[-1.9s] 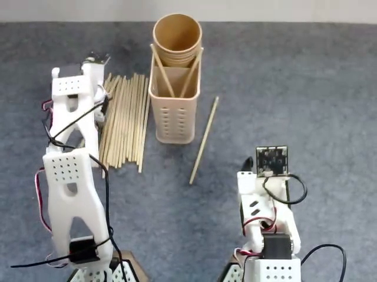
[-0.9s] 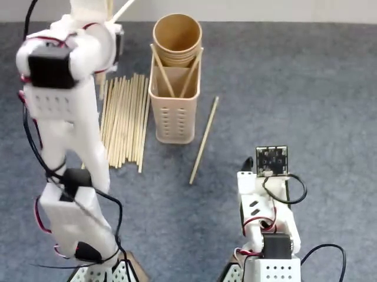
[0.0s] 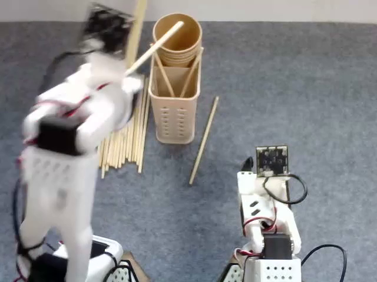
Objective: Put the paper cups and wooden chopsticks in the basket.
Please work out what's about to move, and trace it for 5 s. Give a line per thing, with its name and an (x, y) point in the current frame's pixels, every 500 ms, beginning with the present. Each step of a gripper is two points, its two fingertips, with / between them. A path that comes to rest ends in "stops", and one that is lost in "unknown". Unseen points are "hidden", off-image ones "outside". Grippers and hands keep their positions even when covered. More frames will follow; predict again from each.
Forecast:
wooden chopstick: (132, 59) (172, 23) (176, 38) (182, 64) (186, 80) stops
wooden chopstick: (131, 70) (158, 25) (180, 41) (191, 62) (211, 95) (218, 100) (228, 97) stops
wooden chopstick: (102, 123) (102, 123) (102, 123) hidden (102, 123) (102, 123) (102, 123) (99, 110) (95, 94) (99, 50) (143, 6)
wooden chopstick: hidden (86, 160) hidden hidden (86, 160) (86, 160) (86, 160) (84, 151) (81, 140) (76, 136) (76, 136)
wooden chopstick: (106, 122) (106, 122) (106, 122) hidden (106, 122) (106, 122) (106, 122) (103, 110) (98, 94) (113, 95) (113, 95)
left gripper: (125, 72)/(134, 74) (168, 12)/(178, 13) (170, 47)/(178, 48) (152, 46)/(167, 47) (109, 54)/(130, 55) (76, 99)/(94, 99) (83, 119)/(100, 121) (88, 110)/(100, 112) (89, 95)/(96, 97) (98, 52)/(103, 52) (140, 1)/(147, 2)

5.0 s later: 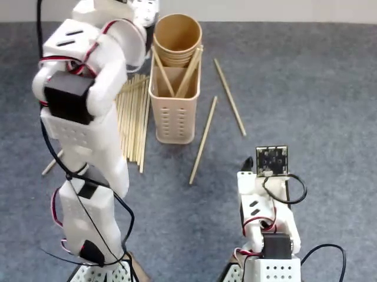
wooden chopstick: (143, 6) (135, 26) (161, 31) (177, 48) (187, 74) (188, 79) stops
wooden chopstick: (113, 95) (113, 95) hidden hidden (113, 95) (113, 95) (113, 95) (113, 95) (113, 95) (107, 95) (98, 94)
wooden chopstick: (113, 123) (113, 123) hidden hidden (113, 123) (113, 123) (113, 123) (113, 123) (112, 123) (115, 106) (119, 78)
wooden chopstick: (117, 122) (117, 122) hidden hidden (117, 122) (117, 122) (117, 122) (117, 122) (118, 123) (121, 105) (123, 74)
left gripper: (140, 1)/(147, 2) (131, 16)/(141, 19) (158, 20)/(166, 21) (145, 23)/(158, 24) (105, 25)/(127, 26) (48, 118)/(68, 118) (84, 122)/(98, 129) (93, 125)/(109, 131) (101, 129)/(113, 133) (108, 114)/(116, 118) (112, 87)/(119, 90)

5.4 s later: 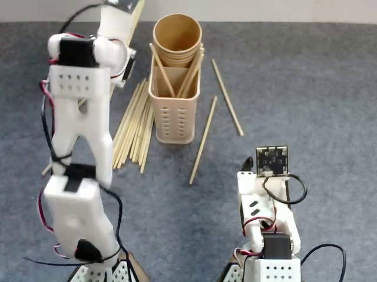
wooden chopstick: (123, 56) (152, 45) (172, 46) (178, 39) (174, 44) (165, 62) (157, 81) stops
wooden chopstick: (125, 50) (154, 39) (175, 42) (180, 41) (175, 48) (168, 64) (161, 80) stops
left gripper: (116, 66)/(121, 68) (147, 44)/(158, 48) (166, 49)/(178, 53) (173, 34)/(184, 36) (151, 21)/(166, 22) (111, 28)/(133, 27) (72, 34)/(101, 32) (44, 101)/(71, 98) (86, 127)/(106, 134) (108, 128)/(126, 139) (111, 124)/(120, 129)

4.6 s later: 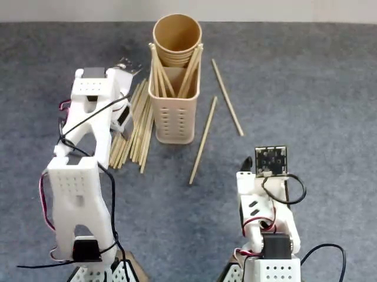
wooden chopstick: (121, 126) (117, 120) (117, 120) (116, 120) (109, 116) (103, 102) (100, 82) (112, 39) (140, 9) hidden (161, 27)
wooden chopstick: (126, 123) (120, 119) (120, 119) (119, 119) (112, 113) (106, 98) (103, 78) (114, 40) (146, 9) (159, 12) (165, 27)
wooden chopstick: (129, 123) (123, 120) (123, 120) (122, 120) (115, 115) (108, 102) (105, 83) (117, 44) (147, 13) (156, 15) (160, 30)
left gripper: (110, 129)/(127, 140) (111, 122)/(118, 126) (106, 117)/(121, 126) (106, 120)/(121, 128) (106, 115)/(114, 119) (102, 100)/(108, 103) (100, 80)/(106, 81) (113, 37)/(120, 39) (140, 1)/(148, 2) outside (163, 19)/(174, 21)

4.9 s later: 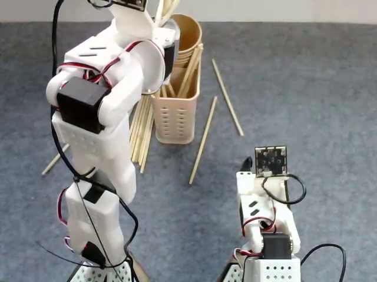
wooden chopstick: (159, 26) (169, 29) (179, 32) (188, 34) (203, 36) (254, 105) (285, 146) (285, 146) (285, 146) hidden hidden
wooden chopstick: (163, 26) (173, 28) (184, 30) (194, 32) (199, 40) (219, 93) (232, 125) stops
wooden chopstick: (158, 29) (170, 30) (183, 31) (195, 32) (192, 41) (186, 65) (183, 80) stops
left gripper: (161, 19)/(172, 21) (172, 20)/(182, 22) (182, 22)/(192, 24) (192, 23)/(201, 25) (192, 39)/(204, 43) (154, 30)/(171, 32) (96, 56)/(117, 56) (52, 111)/(74, 114) (76, 113)/(98, 121) (92, 103)/(114, 112) (97, 102)/(120, 112)
right gripper: (250, 157)/(253, 157) (250, 157)/(253, 157) (250, 157)/(253, 157) (250, 157)/(253, 157) (250, 157)/(253, 157) (250, 157)/(253, 157) (249, 159)/(253, 159) (248, 163)/(252, 163) (247, 167)/(251, 167) (250, 152)/(258, 150) (238, 137)/(250, 132)

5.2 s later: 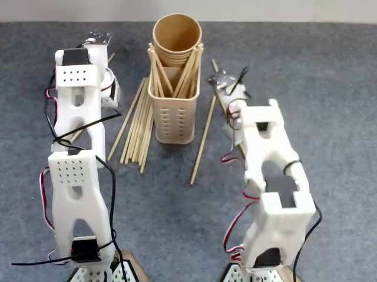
wooden chopstick: (227, 98) (243, 74) (258, 50) (253, 37) (217, 40) (181, 44) (187, 66) (190, 80) stops
wooden chopstick: hidden hidden hidden (285, 146) (285, 146) (285, 146) hidden hidden (283, 141) (269, 111) (221, 38)
wooden chopstick: (232, 125) (246, 98) (260, 72) (254, 57) (219, 61) (184, 65) (170, 83) (161, 94) stops
right gripper: (229, 135)/(242, 128) (242, 104)/(253, 100) (256, 73)/(264, 71) (250, 56)/(257, 56) (215, 61)/(223, 61) (180, 66)/(189, 65) (240, 65)/(253, 65) (272, 95)/(288, 93) (270, 135)/(282, 131) (263, 101)/(269, 99) (217, 11)/(227, 9)

